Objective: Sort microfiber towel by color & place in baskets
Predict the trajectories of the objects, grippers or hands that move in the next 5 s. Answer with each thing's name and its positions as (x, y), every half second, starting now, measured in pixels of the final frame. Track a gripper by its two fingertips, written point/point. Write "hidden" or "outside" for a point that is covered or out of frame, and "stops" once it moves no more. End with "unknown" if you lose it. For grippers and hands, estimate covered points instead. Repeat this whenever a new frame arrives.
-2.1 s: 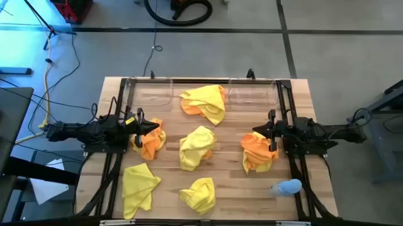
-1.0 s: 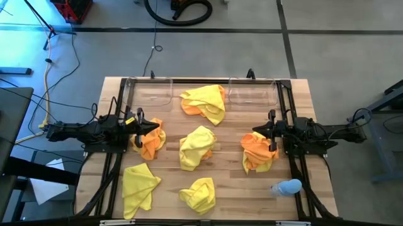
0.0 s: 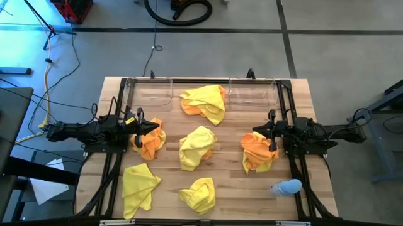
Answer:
orange microfiber towel: (149, 139) (149, 139) (149, 139) (149, 139) (149, 139) (148, 139) (148, 136) (146, 119) (146, 95) (146, 93) (148, 96)
robot's left gripper: (159, 125)/(159, 125) (159, 124)/(159, 124) (154, 117)/(154, 117) (159, 119)/(159, 120) (147, 127)/(151, 132) (143, 136)/(146, 140) (141, 132)/(141, 132) (144, 102)/(144, 102) (143, 82)/(143, 82) (145, 83)/(146, 83) (142, 85)/(147, 87)

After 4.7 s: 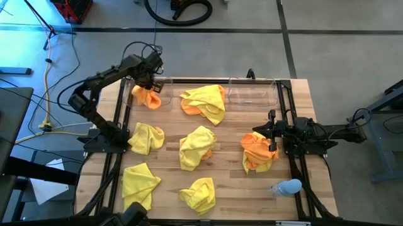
robot's left gripper: (145, 87)/(146, 87) (141, 85)/(146, 87) (147, 92)/(152, 94) (150, 100)/(154, 101) (148, 93)/(153, 95) (149, 102)/(154, 104) (157, 113)/(159, 117) (159, 124)/(161, 129) stops
robot's right gripper: (253, 129)/(253, 129) (253, 129)/(253, 129) (253, 129)/(253, 129) (253, 129)/(253, 129) (253, 129)/(253, 129) (253, 129)/(253, 129) (253, 129)/(253, 129) (253, 129)/(253, 129) (252, 120)/(252, 120) (231, 102)/(231, 102) (206, 91)/(208, 88)

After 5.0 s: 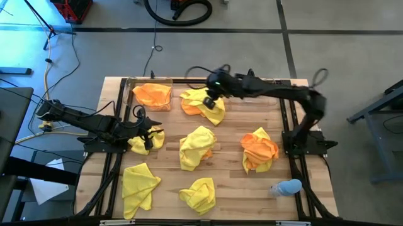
yellow microfiber towel: (207, 102) (207, 102) (206, 103) (210, 96) (231, 85) (254, 89) (255, 91) (254, 85) (251, 94) (251, 96) (250, 97)
robot's right gripper: (206, 91)/(208, 88) (204, 95)/(209, 89) (205, 101)/(206, 100) (206, 87)/(206, 87) (242, 70)/(242, 69) (262, 82)/(262, 82) (265, 80)/(265, 80) (257, 83)/(257, 83) (253, 90)/(253, 90) (250, 94)/(250, 94) (249, 101)/(253, 99)

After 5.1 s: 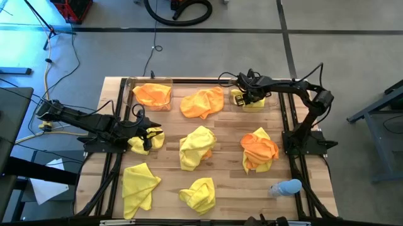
yellow microfiber towel: (196, 145) (196, 145) (196, 145) (196, 145) (196, 145) (196, 145) (196, 145) (196, 145) (200, 141) (220, 116) (240, 91)
robot's right gripper: (248, 100)/(253, 99) (251, 93)/(257, 92) (248, 102)/(253, 99) (242, 119)/(246, 114) (229, 129)/(231, 122) (205, 137)/(206, 130) (196, 146)/(196, 139) (198, 145)/(198, 144) (201, 136)/(201, 136) (220, 108)/(220, 108) (248, 82)/(248, 82)

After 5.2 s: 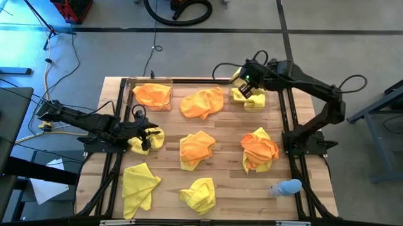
yellow microfiber towel: (247, 81) (249, 86) (250, 92) stops
yellow microfiber towel: (138, 188) (138, 188) (138, 188) (138, 188) (138, 188) (138, 188) (138, 188) (138, 188) (138, 188) (144, 180) (150, 172)
robot's left gripper: (158, 126)/(160, 131) (158, 127)/(160, 132) (158, 125)/(160, 129) (158, 125)/(160, 129) (158, 125)/(160, 130) (158, 124)/(160, 129) (164, 125)/(166, 130) (166, 127)/(168, 132) (152, 156)/(155, 160) (139, 175)/(142, 180) (142, 174)/(142, 174)
robot's right gripper: (254, 77)/(254, 77) (254, 89)/(254, 89) (251, 95)/(251, 95) (248, 98)/(249, 97) (248, 94)/(253, 92) (249, 99)/(253, 97) (229, 139)/(231, 135) (231, 144)/(233, 140) stops

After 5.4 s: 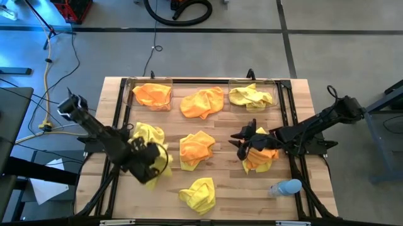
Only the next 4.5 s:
yellow microfiber towel: (156, 165) (176, 140) (196, 116) (198, 110) (214, 98) (245, 89) (247, 94) stops
robot's left gripper: (155, 156)/(155, 156) (179, 129)/(179, 129) (196, 110)/(196, 110) (198, 105)/(198, 106) (190, 100)/(191, 105) (174, 115)/(175, 119) (172, 120)/(173, 124) (171, 124)/(172, 129) stops
robot's right gripper: (228, 140)/(230, 136) (218, 125)/(221, 117) (200, 118)/(205, 104) (195, 108)/(197, 104) (217, 94)/(217, 93) (250, 79)/(250, 79) (242, 91)/(242, 91) (240, 97)/(242, 96) (239, 93)/(245, 91) (241, 87)/(247, 86)

